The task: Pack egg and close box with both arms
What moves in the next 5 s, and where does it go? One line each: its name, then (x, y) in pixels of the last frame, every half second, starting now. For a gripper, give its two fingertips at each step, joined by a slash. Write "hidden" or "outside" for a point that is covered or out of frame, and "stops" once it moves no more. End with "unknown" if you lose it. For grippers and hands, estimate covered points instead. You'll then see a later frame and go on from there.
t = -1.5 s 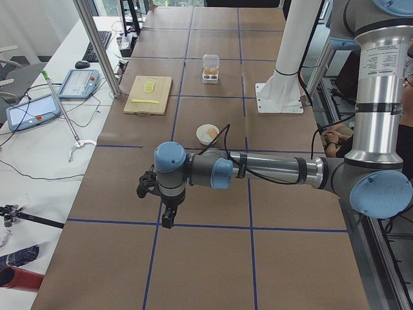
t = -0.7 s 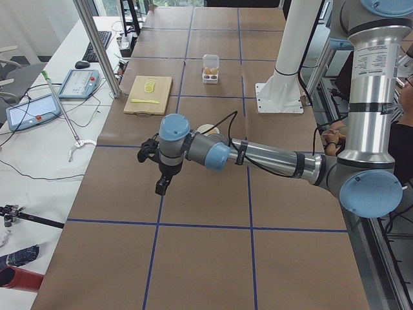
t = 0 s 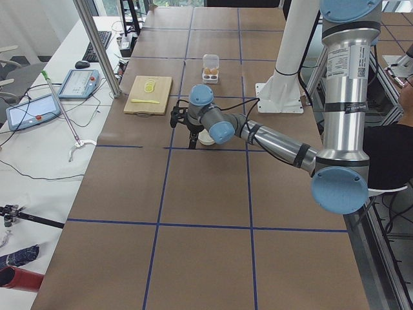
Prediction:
brown egg: hidden hidden (212, 133) (212, 133) (212, 133) (213, 134) (215, 134) (213, 130) (210, 124) (207, 117) hidden
robot's left gripper: (192, 148)/(195, 131) (204, 138)/(206, 124) (206, 139)/(209, 126) (209, 139)/(211, 128) (210, 140)/(213, 128) (211, 140)/(213, 129) (212, 140)/(214, 129) (212, 140)/(214, 130) (212, 138)/(214, 129) (208, 127)/(210, 118) (204, 94)/(204, 84)

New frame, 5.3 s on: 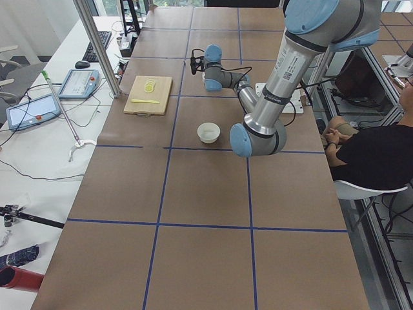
robot's left gripper: (208, 79)/(207, 69) (212, 74)/(211, 64) (212, 75)/(212, 65) (208, 77)/(207, 64) (204, 78)/(202, 63) (201, 86)/(199, 71) (186, 85)/(182, 70) (171, 105)/(170, 90) (162, 123)/(164, 107) (162, 133)/(165, 117) (157, 153)/(164, 137)
robot's right gripper: (207, 2)/outside (208, 2)/outside (208, 2)/outside (208, 2)/outside (207, 2)/outside (204, 15)/(206, 12) (210, 39)/(211, 38) (217, 53)/(217, 53) (214, 68)/(214, 68) (210, 75)/(210, 74) (202, 63)/(204, 59)

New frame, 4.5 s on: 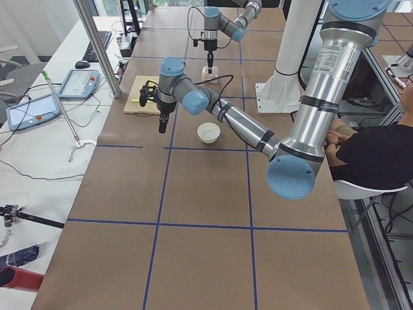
robot's left gripper: (162, 133)/(165, 118) (157, 154)/(164, 138) (146, 176)/(156, 159) (150, 196)/(162, 178) (165, 221)/(176, 201) (176, 228)/(184, 206) (178, 228)/(186, 205) (178, 227)/(185, 204) (172, 223)/(178, 200) (170, 222)/(177, 199) (169, 221)/(176, 198)
robot's right gripper: (210, 75)/(210, 74) (201, 63)/(203, 59) (197, 41)/(196, 35) (202, 14)/(200, 8) (211, 5)/(210, 0) stops

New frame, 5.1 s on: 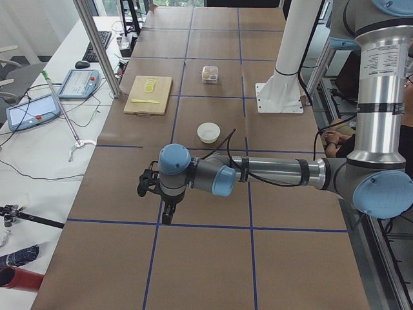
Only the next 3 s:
robot's left gripper: (169, 220)/(175, 198) (168, 220)/(174, 198) (173, 224)/(178, 202) (178, 228)/(181, 205) stops

